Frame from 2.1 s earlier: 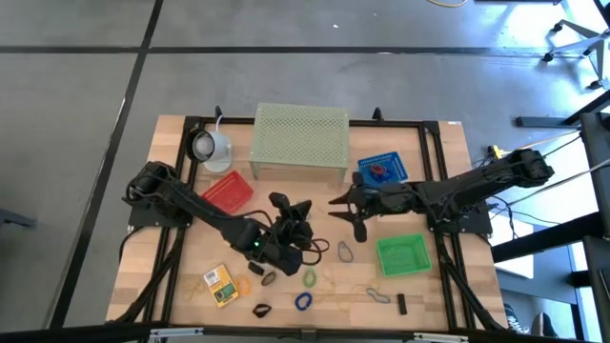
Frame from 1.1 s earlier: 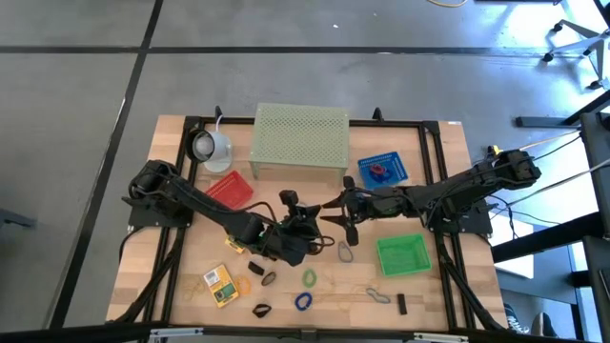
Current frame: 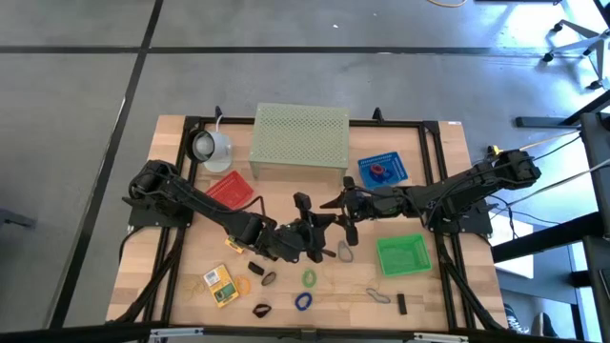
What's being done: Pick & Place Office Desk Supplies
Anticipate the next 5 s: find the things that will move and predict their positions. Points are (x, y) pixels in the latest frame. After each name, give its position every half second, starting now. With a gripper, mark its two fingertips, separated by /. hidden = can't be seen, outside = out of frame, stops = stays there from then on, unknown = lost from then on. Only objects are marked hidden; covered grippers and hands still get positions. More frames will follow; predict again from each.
thin yellow rubber band: (335, 215) (331, 212) (321, 210) (330, 200) hidden hidden hidden hidden hidden (397, 256) (397, 256)
robot's left gripper: (336, 215)/(336, 215) (336, 215)/(336, 215) (333, 221)/(333, 223) (314, 208)/(316, 216) (310, 206)/(312, 212) (310, 206)/(312, 212) (310, 206)/(312, 212) (310, 206)/(312, 212) (310, 208)/(312, 214) (310, 209)/(312, 215) (308, 217)/(310, 224)
robot's right gripper: (319, 217)/(320, 207) (320, 213)/(320, 211) (320, 206)/(320, 206) (330, 196)/(330, 196) (356, 254)/(356, 254) (395, 254)/(395, 254) (400, 258)/(400, 257) (399, 261)/(401, 254) (381, 280)/(379, 272) (351, 259)/(349, 249) (346, 249)/(344, 240)

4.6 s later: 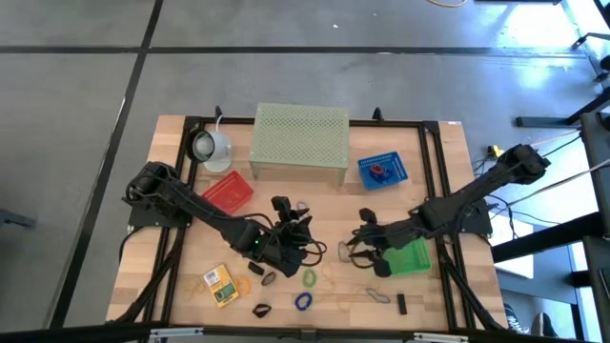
gray metal carabiner: (345, 252) (345, 252) (345, 252) (345, 252) (345, 252) (343, 252) (343, 252) (343, 251) (340, 242) (330, 220) (324, 212)
robot's left gripper: (309, 211)/(311, 217) (307, 219)/(309, 226) (307, 221)/(309, 228) (307, 224)/(309, 231) (307, 225)/(309, 232) (307, 225)/(309, 232) (307, 225)/(309, 232) (307, 225)/(308, 232) (307, 222)/(308, 229) (305, 215)/(307, 221) (304, 214)/(306, 220)
robot's right gripper: (348, 255)/(346, 245) (346, 247)/(344, 238) (343, 246)/(340, 237) (343, 242)/(340, 234) (341, 246)/(339, 237) (340, 245)/(338, 236) (339, 247)/(337, 238) (338, 244)/(337, 241) (337, 235)/(337, 234) (328, 201)/(328, 200) (326, 206)/(326, 206)

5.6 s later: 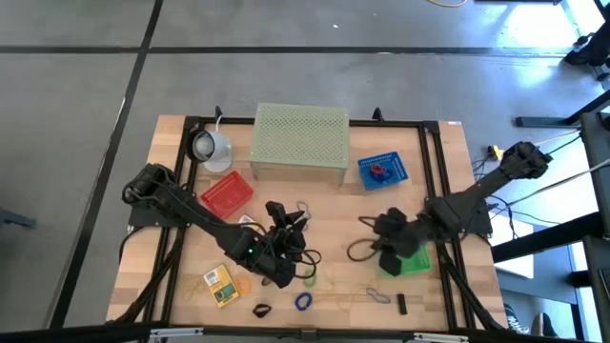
silver metal carabiner: hidden hidden hidden hidden hidden hidden hidden hidden hidden (312, 215) (316, 232)
robot's left gripper: (304, 212)/(306, 218) (305, 211)/(307, 217) (305, 208)/(307, 214) (305, 208)/(307, 214) (308, 214)/(309, 220) (300, 227)/(301, 234) (298, 227)/(297, 235) (297, 228)/(297, 234) (301, 234)/(301, 234) (318, 218)/(318, 218) (319, 236)/(319, 236)
robot's right gripper: (373, 248)/(373, 247) (390, 250)/(390, 249) (400, 249)/(400, 249) (399, 249)/(401, 247) (397, 251)/(402, 244) (395, 248)/(399, 241) (393, 245)/(397, 239) (392, 245)/(396, 238) (389, 240)/(393, 234) (362, 221)/(366, 214) (336, 232)/(338, 223)

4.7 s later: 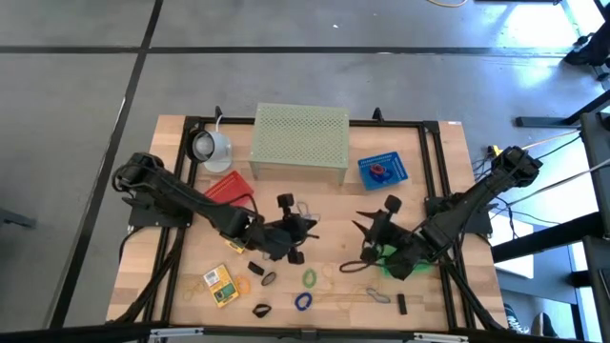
silver metal carabiner: (311, 218) (318, 238) (320, 247) (321, 249) (323, 254) (325, 255) (327, 258) (328, 258) (344, 252) (363, 244) hidden
robot's left gripper: (316, 222)/(316, 222) (322, 244)/(322, 244) (323, 253)/(323, 253) (325, 257)/(325, 257) (326, 261)/(326, 261) (329, 261)/(329, 262) (331, 264)/(331, 264) (331, 264)/(331, 264) (330, 244)/(329, 252) (322, 222)/(324, 232) (322, 222)/(323, 232)
robot's right gripper: (352, 220)/(356, 212) (331, 240)/(331, 231) (330, 254)/(328, 245) (332, 262)/(329, 254) (332, 263)/(328, 254) (332, 263)/(328, 254) (331, 261)/(329, 255) (330, 258)/(330, 258) (330, 240)/(329, 239) (358, 241)/(358, 240) (390, 256)/(390, 255)

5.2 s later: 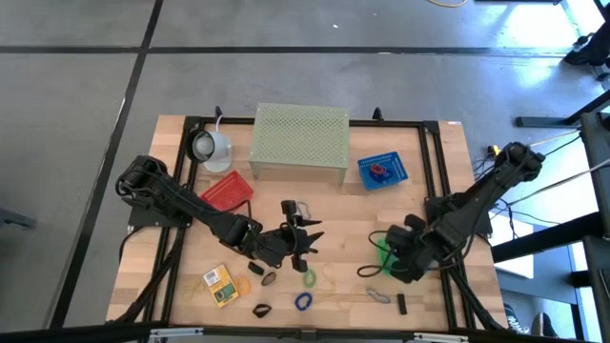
silver metal carabiner: (303, 210) (303, 210) (303, 210) hidden hidden hidden hidden hidden (325, 226) (321, 234) (318, 232)
robot's left gripper: (322, 222)/(323, 232) (321, 222)/(323, 232) (318, 216)/(321, 225) (316, 219)/(317, 228) (309, 212)/(310, 219) (303, 213)/(305, 220) (304, 214)/(304, 215) (328, 216)/(328, 216) (329, 234)/(329, 235) stops
robot's right gripper: (392, 251)/(393, 250) (397, 252)/(397, 250) (399, 262)/(402, 253) (401, 266)/(405, 257) (395, 262)/(398, 253) (392, 259)/(395, 250) (389, 257)/(393, 247) (381, 247)/(385, 238) (351, 221)/(356, 211) (323, 234)/(323, 222) (318, 244)/(317, 233)

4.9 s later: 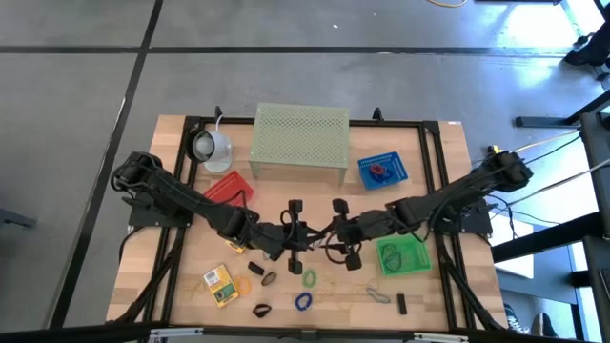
robot's right gripper: (319, 246)/(317, 235) (319, 237)/(319, 226) (315, 237)/(314, 226) (314, 237)/(314, 225) (315, 230)/(316, 219) (315, 244)/(313, 232) (318, 236)/(317, 225) (318, 239)/(317, 227) stops

